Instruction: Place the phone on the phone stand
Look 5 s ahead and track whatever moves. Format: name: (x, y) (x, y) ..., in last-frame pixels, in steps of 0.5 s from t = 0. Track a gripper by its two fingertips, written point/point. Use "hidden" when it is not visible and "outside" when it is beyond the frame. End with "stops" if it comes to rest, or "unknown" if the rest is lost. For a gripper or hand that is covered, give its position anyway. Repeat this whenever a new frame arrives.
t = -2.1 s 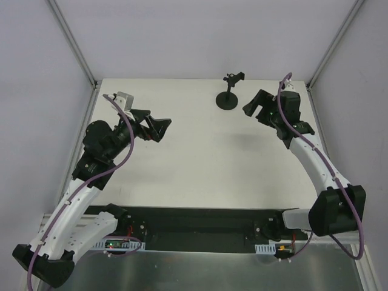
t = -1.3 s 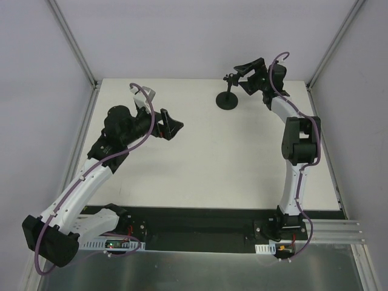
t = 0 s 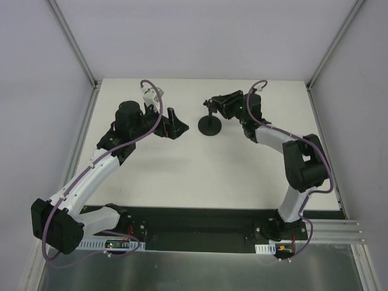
black phone stand: (211, 119) (208, 129) (207, 132) stops
robot's left gripper: (172, 120)/(189, 126) (178, 117)/(193, 119) (182, 121)/(196, 124) (190, 123)/(206, 129) (196, 122)/(214, 128) (190, 120)/(205, 125) (186, 120)/(202, 124) (141, 125)/(160, 119) (111, 122)/(128, 112) (112, 129)/(129, 121) (118, 129)/(135, 123)
robot's right gripper: (214, 98)/(216, 104) (206, 116)/(209, 121) (204, 110)/(213, 122) (225, 105)/(233, 117) (237, 91)/(248, 99) (231, 95)/(248, 98) (225, 105)/(244, 100) (225, 107)/(244, 100) (228, 110)/(247, 102) (234, 110)/(253, 101) (233, 111)/(251, 101)

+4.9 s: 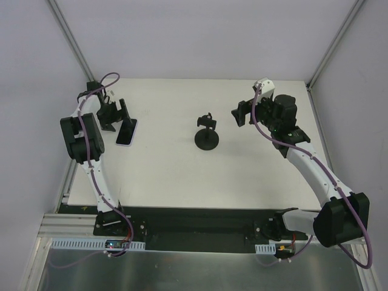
black phone in a pale case: (127, 132) (129, 132) (132, 132) (136, 131) (140, 130) (157, 118) (169, 117) (172, 119) (174, 119) (183, 117) (203, 113)
robot's left gripper: (117, 129)/(133, 122) (123, 129)/(141, 128) (125, 130)/(143, 129) (127, 131)/(141, 130) (133, 129)/(147, 127) (152, 107)/(167, 106) (166, 113)/(181, 114) (166, 113)/(180, 115) (170, 112)/(184, 116) (171, 113)/(186, 117) (187, 108)/(196, 115)
robot's right gripper: (233, 111)/(251, 102) (233, 110)/(251, 101) (231, 111)/(249, 102) (226, 113)/(244, 104) (210, 96)/(230, 93) (195, 94)/(214, 96) (186, 100)/(200, 104) (182, 101)/(194, 105) (178, 104)/(186, 107) (180, 106)/(181, 107) (209, 99)/(210, 98)

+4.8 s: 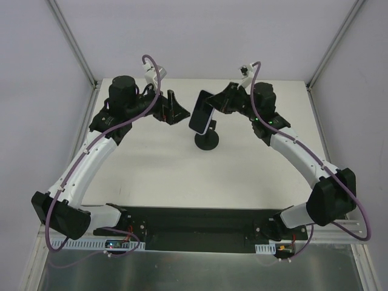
black phone in a pale case: (202, 112) (204, 116) (203, 119) (186, 111) (188, 114) (193, 120) (188, 116) (178, 106) (174, 103) (174, 103) (174, 109)
robot's left gripper: (177, 105)/(190, 112) (199, 118)/(203, 123) (205, 125)/(205, 126) (187, 117)/(188, 118) (193, 121)/(193, 123) (195, 126)/(195, 127) (191, 119)/(192, 120) (183, 112)/(183, 113) (179, 108)/(180, 110) (180, 107)/(180, 109) (177, 103)/(178, 110)
robot's right gripper: (206, 100)/(207, 100) (207, 104)/(208, 103) (204, 107)/(206, 102) (192, 115)/(196, 100) (195, 112)/(199, 101) (193, 121)/(197, 109) (193, 122)/(199, 107) (182, 121)/(183, 114) (176, 124)/(177, 118) (175, 119)/(175, 118) (177, 127)/(177, 126)

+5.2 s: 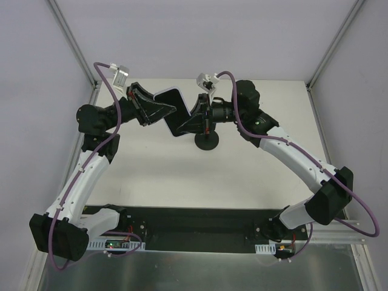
black phone stand: (207, 133) (207, 133) (207, 133) (207, 133) (207, 133) (207, 133) (207, 133) (206, 133) (203, 135) (196, 141) (192, 146)
black phone in a pale case: (173, 112) (173, 115) (173, 117) (173, 117) (165, 115) (166, 117) (169, 117) (171, 117) (178, 122) (194, 134) (209, 139)
robot's left gripper: (175, 103)/(175, 106) (174, 102)/(175, 108) (174, 104)/(174, 107) (174, 104)/(175, 106) (162, 101)/(164, 101) (165, 104)/(166, 104) (168, 105)/(170, 105) (169, 104)/(171, 104) (174, 104)/(175, 104) (197, 127)/(197, 129) (214, 132)/(214, 134)
robot's right gripper: (177, 128)/(177, 127) (177, 132)/(177, 130) (177, 134)/(177, 132) (178, 136)/(180, 118) (200, 116)/(219, 110) (207, 127)/(221, 124) (211, 124)/(218, 122) (212, 125)/(217, 124) (212, 123)/(213, 123) (208, 126)/(209, 126) (206, 129)/(207, 129)

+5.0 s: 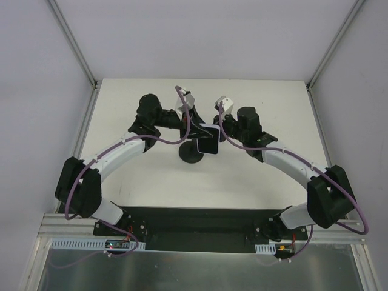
black phone stand: (192, 146) (192, 148) (191, 147) (191, 147) (192, 141) (197, 136) (207, 143) (200, 130) stops
black phone in a pale case: (209, 139) (212, 135) (209, 133) (207, 133) (206, 131) (205, 131) (210, 133) (204, 118) (203, 116) (201, 115) (196, 116)
robot's left gripper: (214, 132)/(214, 134) (217, 129)/(217, 131) (213, 126)/(212, 128) (212, 126)/(211, 128) (208, 125)/(208, 127) (203, 123)/(204, 125) (211, 123)/(212, 125) (203, 110)/(204, 112) (202, 108)/(204, 109) (199, 106)/(202, 108) (186, 114)/(195, 116)
robot's right gripper: (206, 129)/(207, 129) (206, 130)/(206, 129) (205, 130)/(206, 129) (206, 129)/(206, 129) (206, 129)/(206, 129) (216, 131)/(216, 131) (222, 134)/(223, 134) (218, 132)/(240, 128) (229, 128)/(249, 126) stops

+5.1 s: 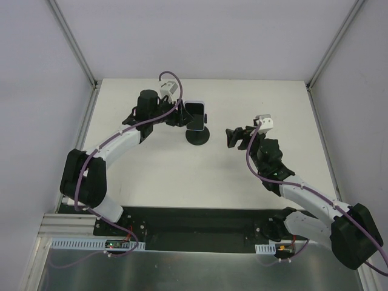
black phone stand: (198, 129) (198, 129) (198, 129) (198, 129) (198, 129) (198, 129) (196, 128) (179, 120) (157, 107) (136, 93) (134, 89)
black phone in a pale case: (195, 116) (196, 116) (197, 116) (197, 116) (197, 116) (197, 116) (195, 115) (177, 106) (153, 91) (129, 77) (127, 72)
robot's left gripper: (185, 116)/(194, 118) (186, 120)/(195, 122) (177, 114)/(197, 115) (184, 104)/(208, 101) (182, 108)/(206, 105) (185, 109)/(207, 105) (185, 107)/(203, 105) (164, 96)/(182, 94) (127, 74)/(144, 74) (117, 64)/(134, 64) (114, 60)/(130, 59)

